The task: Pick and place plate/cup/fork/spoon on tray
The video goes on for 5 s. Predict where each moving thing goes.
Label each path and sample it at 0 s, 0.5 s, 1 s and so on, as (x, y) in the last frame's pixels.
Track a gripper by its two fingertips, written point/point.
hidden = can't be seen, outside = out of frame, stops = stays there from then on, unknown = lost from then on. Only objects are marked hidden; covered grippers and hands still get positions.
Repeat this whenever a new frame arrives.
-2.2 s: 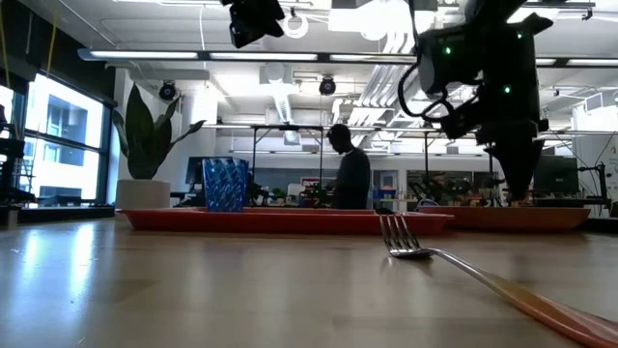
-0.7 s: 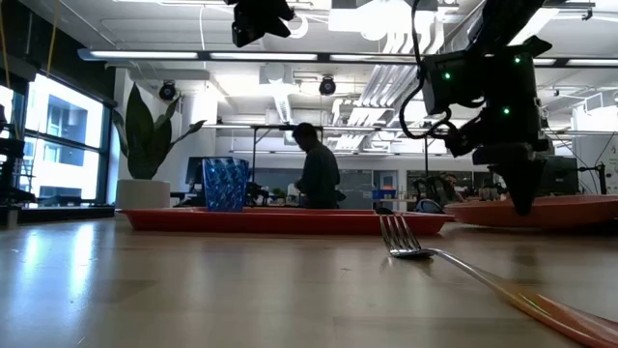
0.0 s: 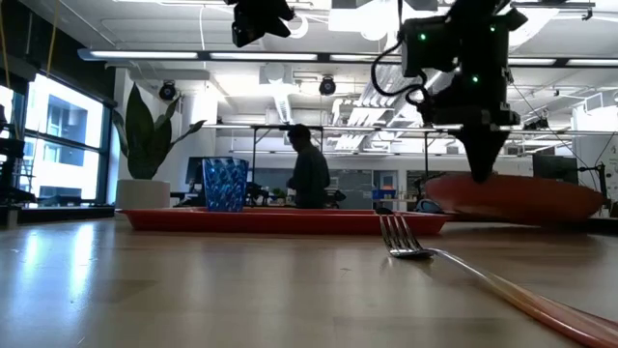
orange plate: (514, 199) (482, 176) (436, 148) (389, 116) (351, 102) (331, 130) (313, 148) (295, 166) (279, 181) (277, 184) (279, 190)
robot's left gripper: (287, 37)/(289, 24) (287, 37)/(289, 24) (287, 34)/(289, 22) (280, 27)/(281, 19) (239, 21)/(240, 14) (220, 43)/(221, 37) (205, 54)/(207, 48) stops
robot's right gripper: (479, 183)/(479, 183) (450, 151)/(450, 151) (412, 118)/(412, 118) (375, 83)/(375, 83) (339, 68)/(339, 68) (323, 103)/(323, 103) (312, 144)/(312, 144) (303, 164)/(303, 164) (294, 162)/(294, 162) (301, 169)/(301, 169) (298, 170)/(298, 170)

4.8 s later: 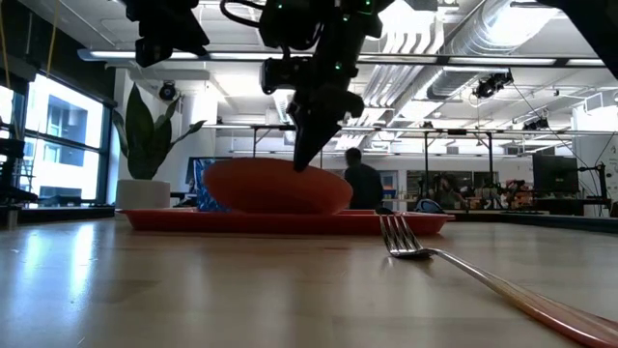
orange plate: (277, 187) (283, 196) (279, 201) (279, 207) stops
metal fork with orange-brown handle: (500, 284) (500, 284) (500, 284) (500, 284) (500, 284) (500, 284) (500, 284) (500, 284) (499, 283) (493, 275) (485, 257)
robot's right gripper: (298, 170)/(298, 170) (302, 187)/(302, 187) (298, 187)/(297, 187) (297, 185)/(296, 185) (317, 139)/(320, 142) (342, 117)/(349, 121) (374, 97)/(383, 102) (399, 99)/(432, 116) (411, 205)/(449, 211) (431, 272)/(462, 270) (447, 271)/(450, 270)

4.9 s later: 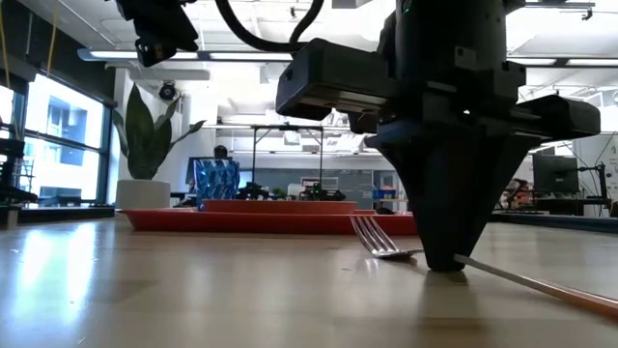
metal fork with orange-brown handle: (489, 270) (474, 220) (400, 135) (342, 75) (343, 80) (345, 99) (346, 118) (362, 136) (380, 155) (382, 179) (379, 199)
robot's left gripper: (195, 51)/(195, 44) (190, 56)/(189, 49) (188, 58)/(187, 51) (197, 59)/(196, 54) (200, 62)/(198, 57) stops
robot's right gripper: (445, 272)/(448, 272) (417, 235)/(417, 235) (348, 132)/(348, 132) (325, 67)/(325, 67) (337, 89)/(337, 89) (343, 104)/(343, 104) (347, 119)/(347, 119) (350, 129)/(350, 129) (377, 154)/(377, 154) (371, 190)/(371, 190) (369, 194)/(369, 194)

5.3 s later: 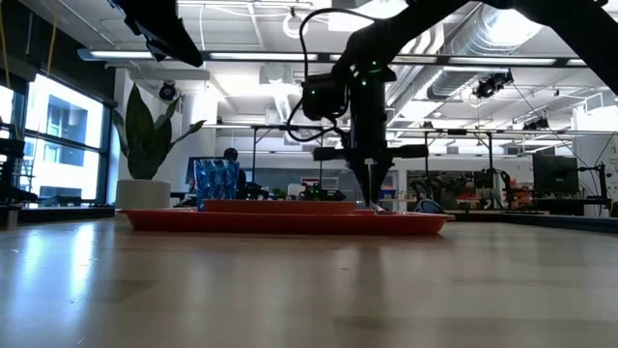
robot's left gripper: (201, 66)/(200, 62) (199, 67)/(198, 64) (200, 70)/(200, 67) (201, 72)/(201, 69) (202, 72)/(201, 69) (201, 72)/(201, 69) (195, 44)/(194, 40) (170, 28)/(168, 22) (152, 54)/(149, 48) (155, 92)/(153, 88) (156, 108)/(154, 104)
robot's right gripper: (370, 207)/(370, 207) (371, 208)/(371, 208) (370, 219)/(370, 219) (372, 222)/(372, 222) (370, 222)/(375, 221) (377, 207)/(382, 206) (362, 163)/(367, 163) (310, 93)/(315, 95) (272, 49)/(276, 54) outside outside

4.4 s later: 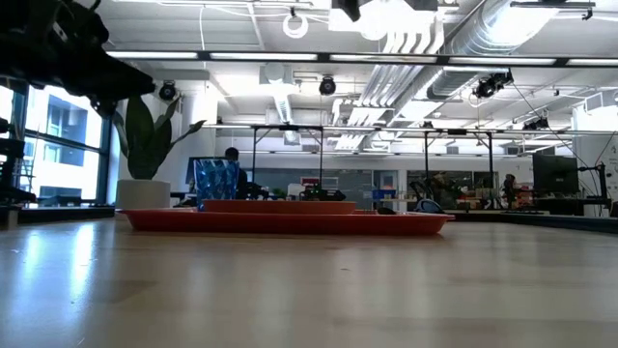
robot's left gripper: (154, 88)/(152, 84) (156, 108)/(154, 103) stops
robot's right gripper: outside outside outside outside (501, 28)/(497, 35) (510, 64)/(505, 71) (498, 89)/(494, 94) stops

